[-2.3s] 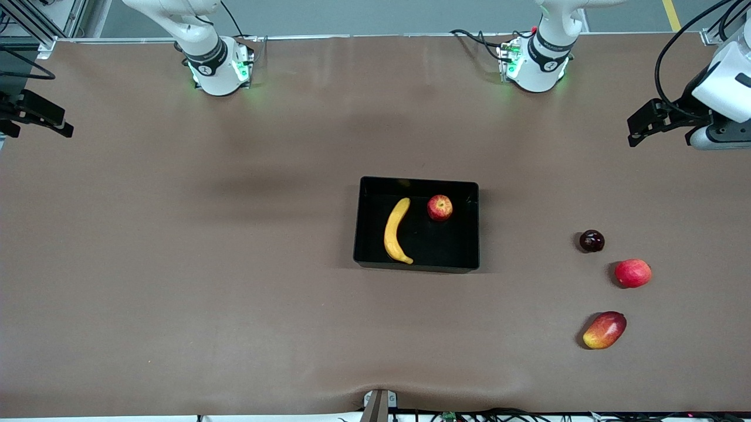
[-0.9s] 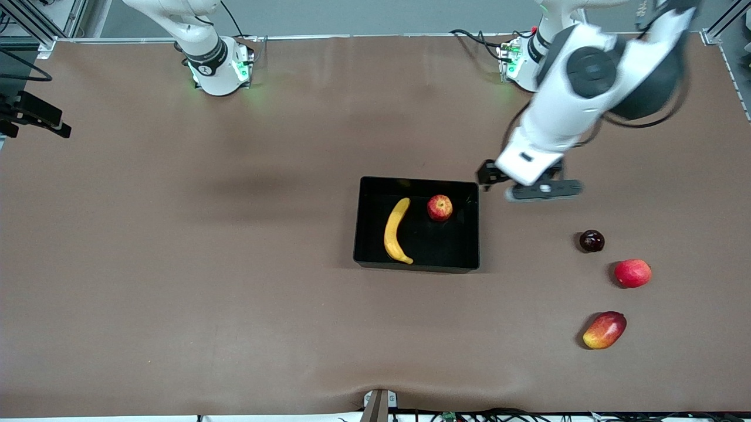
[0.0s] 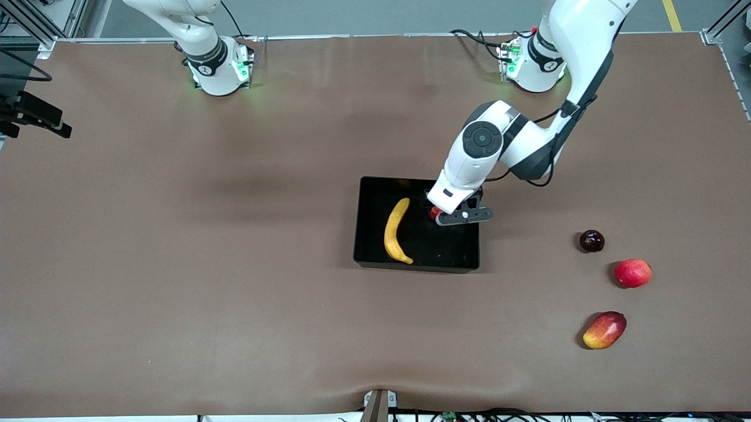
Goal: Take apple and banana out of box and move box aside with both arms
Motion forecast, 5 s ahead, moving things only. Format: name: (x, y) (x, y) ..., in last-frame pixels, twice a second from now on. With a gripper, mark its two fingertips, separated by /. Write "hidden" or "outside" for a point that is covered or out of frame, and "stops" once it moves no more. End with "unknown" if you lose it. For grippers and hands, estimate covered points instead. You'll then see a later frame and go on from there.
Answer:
red-yellow apple: (440, 207) hidden hidden (445, 210) (493, 237) (542, 264) (586, 289) (591, 290) stops
robot's left gripper: (429, 208)/(461, 205) (423, 207)/(454, 204) (426, 208)/(452, 205) (433, 212)/(457, 209) (497, 237)/(526, 234) (577, 263)/(605, 261) (574, 288)/(599, 287) (580, 290)/(604, 288) (571, 287)/(604, 287) (508, 259)/(544, 256) (414, 223)/(447, 217)

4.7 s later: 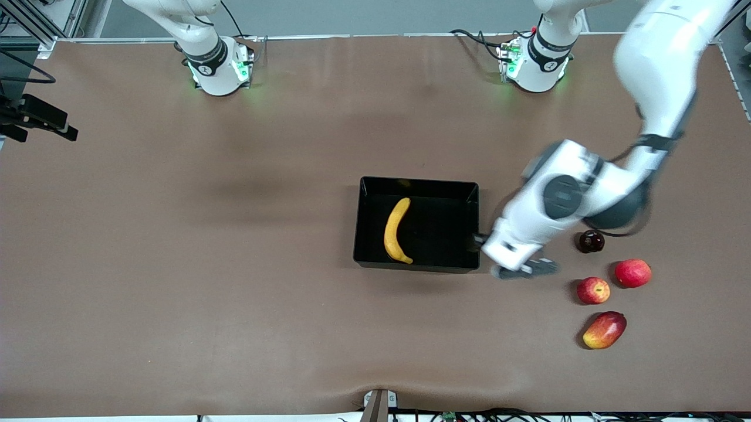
yellow banana: (395, 231) (395, 231) (395, 231) (395, 231) (401, 234) (417, 241) (484, 259) (546, 265) (547, 271) (549, 278) (550, 284)
robot's left gripper: (473, 247)/(508, 243) (403, 223)/(436, 218) (388, 233)/(419, 231) (381, 232)/(409, 232) (389, 239)/(400, 239) (396, 241)/(409, 241) (464, 255)/(478, 255) (530, 265)/(544, 267) (539, 277)/(552, 279) (537, 285)/(549, 286) (538, 290)/(571, 295)
robot's right gripper: (28, 137)/(74, 136) (28, 137)/(75, 136) (31, 140)/(77, 139) (31, 140)/(77, 139) (34, 142)/(80, 141) (69, 172)/(110, 170) (148, 211)/(186, 209) (243, 225)/(278, 228) (298, 232)/(331, 234) (331, 230)/(361, 233) (346, 232)/(355, 233)

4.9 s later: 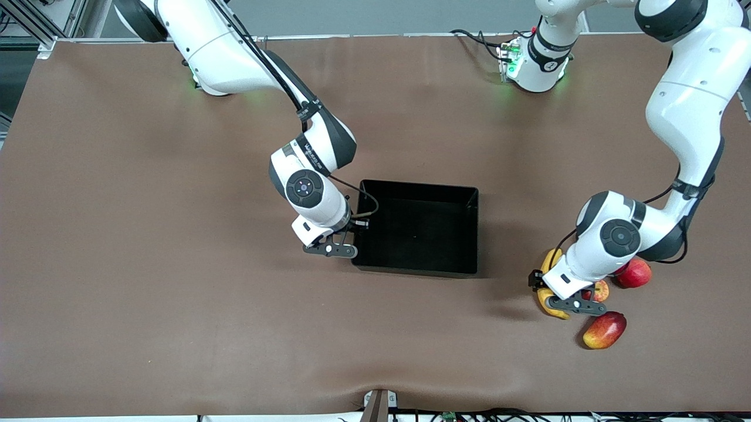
black box: (417, 229) (371, 234) (326, 239) (262, 237) (198, 225) (176, 217) stops
robot's left gripper: (536, 289)/(562, 293) (579, 285)/(623, 288) (615, 227)/(664, 220) (616, 192)/(666, 184) (633, 169)/(683, 161) (628, 165)/(677, 157) (624, 164)/(673, 158) (613, 163)/(663, 158) (607, 161)/(655, 157) stops
robot's right gripper: (343, 231)/(358, 232) (341, 236)/(343, 237) (286, 237)/(288, 238) (196, 241)/(198, 241) (124, 226)/(125, 226) (117, 223)/(118, 223) (109, 227)/(121, 226) (74, 264)/(110, 257) (91, 255)/(131, 248) (58, 169)/(105, 167) (55, 129)/(105, 126)

